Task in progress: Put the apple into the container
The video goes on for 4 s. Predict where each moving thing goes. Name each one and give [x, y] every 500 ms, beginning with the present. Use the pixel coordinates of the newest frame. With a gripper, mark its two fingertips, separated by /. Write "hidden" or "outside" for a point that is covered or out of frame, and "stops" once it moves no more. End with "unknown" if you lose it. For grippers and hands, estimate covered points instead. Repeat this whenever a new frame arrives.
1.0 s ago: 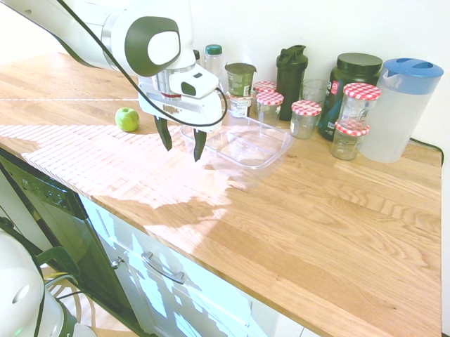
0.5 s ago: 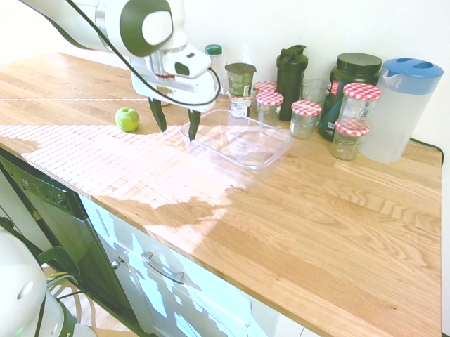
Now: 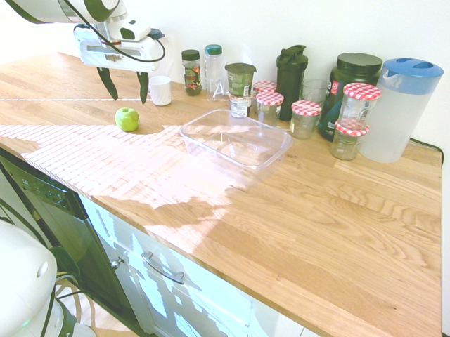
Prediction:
green apple: [127, 119] [127, 119] [132, 114] [144, 99] [157, 85] [180, 91] [217, 122] [235, 144] [237, 149]
gripper: [144, 99]/[118, 96] [133, 108]/[107, 108] [140, 117]/[115, 118] [136, 122]/[112, 122] [139, 109]/[119, 107] [202, 92]/[181, 88] [233, 129]/[212, 122] [245, 154]/[225, 146] [247, 156]/[226, 147]

